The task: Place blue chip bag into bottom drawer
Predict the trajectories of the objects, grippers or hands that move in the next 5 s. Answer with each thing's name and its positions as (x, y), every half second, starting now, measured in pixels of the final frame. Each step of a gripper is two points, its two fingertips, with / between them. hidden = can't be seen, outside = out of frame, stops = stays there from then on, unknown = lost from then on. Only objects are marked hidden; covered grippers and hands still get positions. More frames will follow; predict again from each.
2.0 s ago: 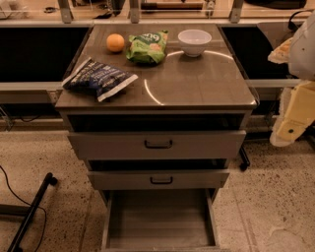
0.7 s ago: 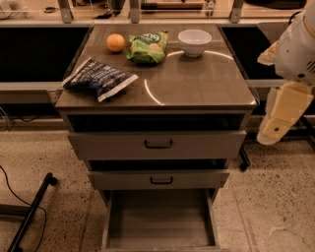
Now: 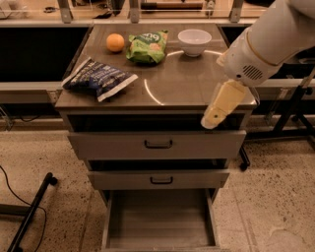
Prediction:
robot gripper: (207, 125)/(218, 62) (181, 115)/(200, 56) (177, 110)/(198, 52) (150, 102)/(169, 47) (125, 100)/(142, 47) (108, 99)/(125, 48) (95, 96)/(111, 48) (90, 95)/(104, 51) (92, 93)/(102, 58) (94, 90)/(101, 65) (97, 85)/(102, 67)

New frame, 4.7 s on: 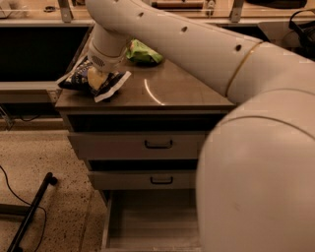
blue chip bag: (94, 79) (94, 75) (94, 71) (94, 74) (100, 100) (108, 130) (115, 144) (122, 155) (132, 174) (142, 190) (148, 198)
robot gripper: (94, 89)/(100, 68) (98, 84)/(103, 66) (102, 78)/(105, 65) (105, 79)/(108, 68) (113, 103)/(115, 92) (123, 132)/(124, 120) (129, 147)/(130, 134) (136, 158)/(136, 145) (146, 178)/(145, 165) (153, 195)/(154, 182) (159, 204)/(160, 191)

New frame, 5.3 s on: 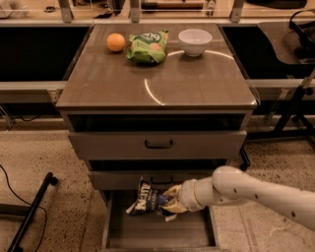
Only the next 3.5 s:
blue chip bag: (152, 201) (157, 208) (156, 213) (153, 215) (146, 217) (139, 219) (135, 221) (136, 228)
robot gripper: (163, 208)/(163, 195) (168, 214)/(168, 202) (165, 220)/(167, 209) (162, 221)/(164, 211) (155, 221)/(157, 212) (147, 223)/(148, 213) (142, 223)/(143, 214) (144, 237)/(154, 203)

